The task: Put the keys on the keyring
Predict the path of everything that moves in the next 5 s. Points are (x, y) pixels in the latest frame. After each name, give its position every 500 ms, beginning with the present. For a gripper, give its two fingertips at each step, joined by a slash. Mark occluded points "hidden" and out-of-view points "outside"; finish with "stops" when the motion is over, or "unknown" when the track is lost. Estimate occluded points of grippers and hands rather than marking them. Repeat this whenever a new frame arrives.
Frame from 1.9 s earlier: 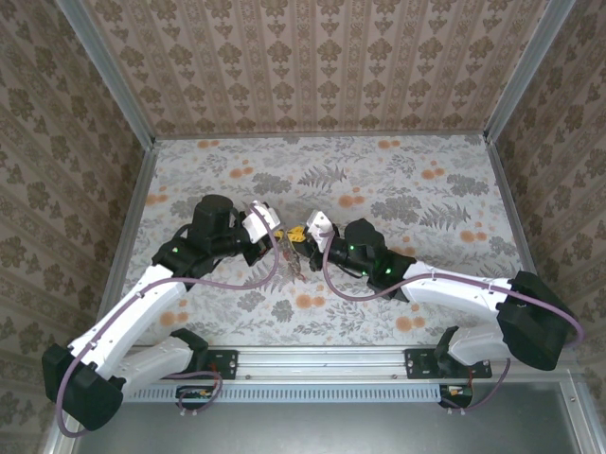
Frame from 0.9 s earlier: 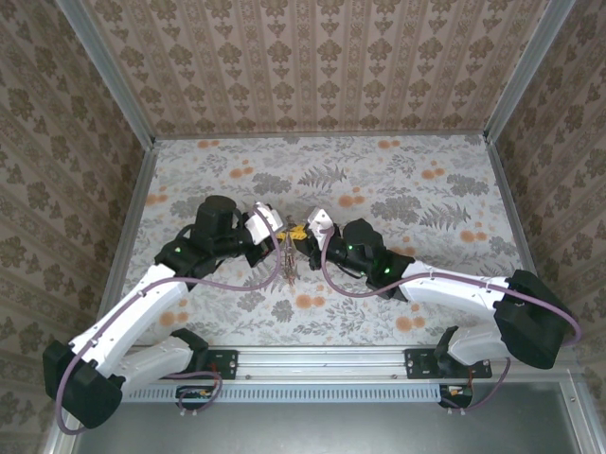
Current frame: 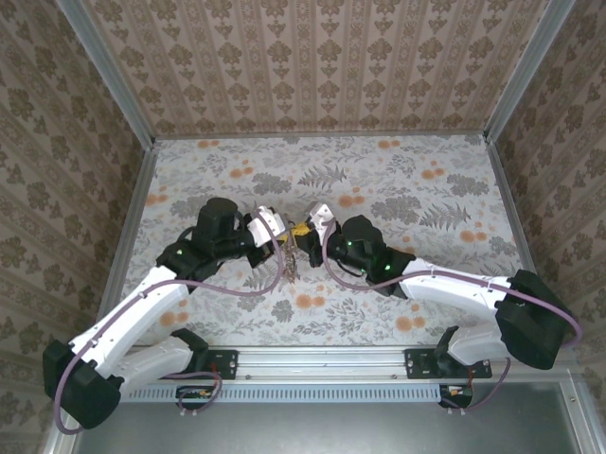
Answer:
large metal keyring with tagged keys: (289, 253) (294, 252) (298, 253) (301, 256) (306, 260) (310, 263) (310, 263) (312, 264) stops
robot's left gripper: (286, 235)/(286, 235) (287, 235)/(287, 235) (288, 236)/(288, 236) (292, 237)/(292, 237) (299, 244)/(299, 244) (306, 247)/(306, 247) (308, 248)/(308, 248) (306, 237)/(308, 249) (312, 243)/(313, 254) (312, 249)/(313, 261) (312, 248)/(313, 253)
robot's right gripper: (293, 230)/(294, 229) (296, 227)/(297, 226) (299, 232)/(301, 230) (308, 229)/(315, 219) (318, 247)/(319, 236) (313, 252)/(313, 241) (314, 248)/(314, 247) (318, 251)/(318, 250) (322, 254)/(322, 253) (320, 252)/(320, 251) (318, 251)/(318, 250)

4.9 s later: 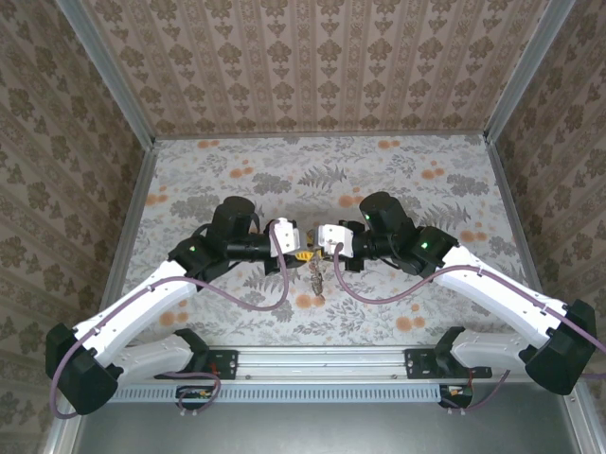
large metal keyring with tagged keys: (315, 264) (314, 264) (314, 263) (314, 262) (319, 263) (326, 265) stops
robot's left gripper: (311, 246)/(312, 255) (315, 248)/(315, 248) (319, 246)/(319, 246) (320, 247)/(320, 247) (318, 239)/(319, 251) (322, 244)/(322, 255) (324, 252)/(324, 252) (326, 251)/(326, 251) (323, 251)/(323, 251) (323, 249)/(323, 250) (325, 245)/(326, 257)
robot's right gripper: (318, 251)/(318, 250) (320, 250)/(320, 246) (327, 250)/(329, 240) (324, 251)/(324, 246) (324, 248)/(325, 247) stops

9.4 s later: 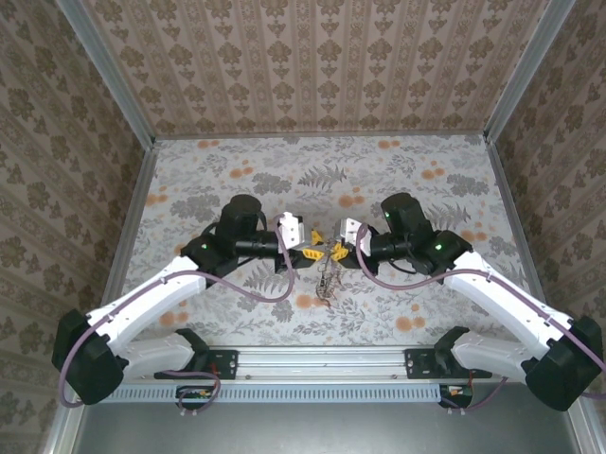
large metal keyring with tagged keys: (329, 266) (327, 268) (327, 267) (325, 263) (325, 263) (329, 262) (323, 260) (318, 258) (319, 257) (326, 257) (326, 259)
robot's left gripper: (322, 244)/(323, 255) (323, 246)/(324, 257) (329, 256)/(329, 256) (326, 248)/(326, 248) (328, 245)/(328, 245) (329, 246)/(329, 246) (324, 243)/(324, 243) stops
robot's right gripper: (332, 257)/(332, 256) (330, 260)/(330, 259) (330, 259)/(330, 258) (334, 255)/(335, 249) (328, 252)/(329, 246) (331, 250)/(332, 244) (335, 255)/(339, 240) (323, 256)/(329, 238) (321, 255)/(326, 242) (329, 244)/(330, 243) (331, 246)/(332, 245)

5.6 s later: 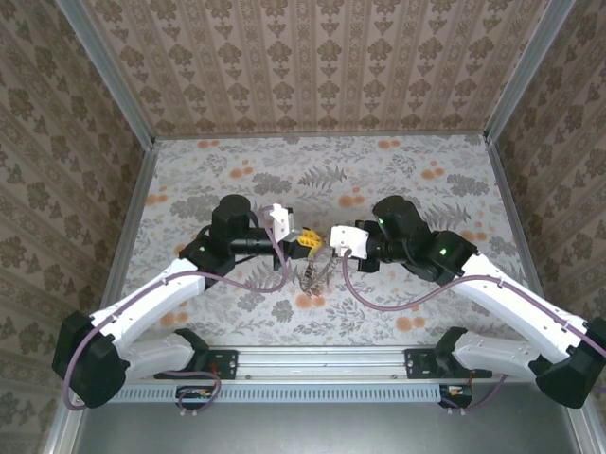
large metal keyring with tagged keys: (320, 262) (321, 264) (320, 264) (321, 267) (336, 264) (345, 249) (320, 224) (279, 230) (286, 247) (307, 265) (338, 272)
robot's left gripper: (320, 243)/(320, 243) (320, 246)/(320, 246) (321, 245)/(321, 245) (321, 252)/(321, 252) (316, 242)/(318, 253) (261, 209)/(275, 222) (201, 213)/(234, 214) (172, 230)/(205, 221) (165, 236)/(198, 224) (166, 245)/(198, 231) (162, 249)/(195, 235)
robot's right gripper: (337, 247)/(337, 245) (337, 251)/(337, 249) (332, 249)/(332, 248) (337, 251)/(337, 250) (342, 246)/(342, 244) (357, 223)/(356, 221) (335, 180)/(334, 179) (289, 196)/(288, 194) (262, 215)/(262, 213) (328, 257)/(327, 255) (386, 272)/(386, 267)

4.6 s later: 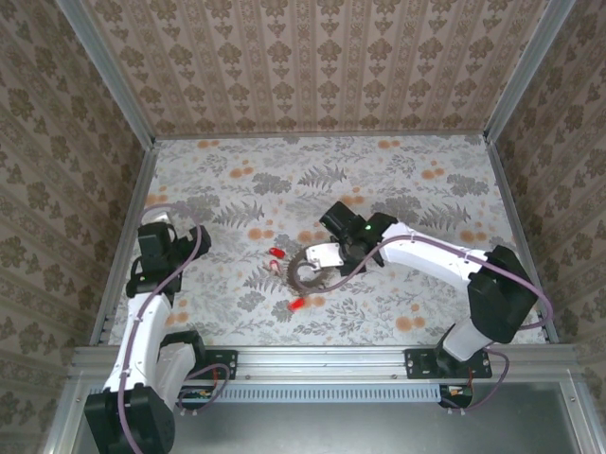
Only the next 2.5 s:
large metal keyring with tagged keys: (311, 269) (339, 272) stops
robot's left gripper: (167, 247)/(198, 233) (160, 248)/(193, 235) (166, 230)/(202, 228) (176, 223)/(211, 224) (185, 220)/(218, 220) (184, 217)/(216, 216)
robot's right gripper: (339, 261)/(339, 260) (390, 271)/(391, 262) (387, 226)/(414, 199) (403, 227)/(438, 221) (407, 218)/(440, 216) (406, 208)/(438, 207)

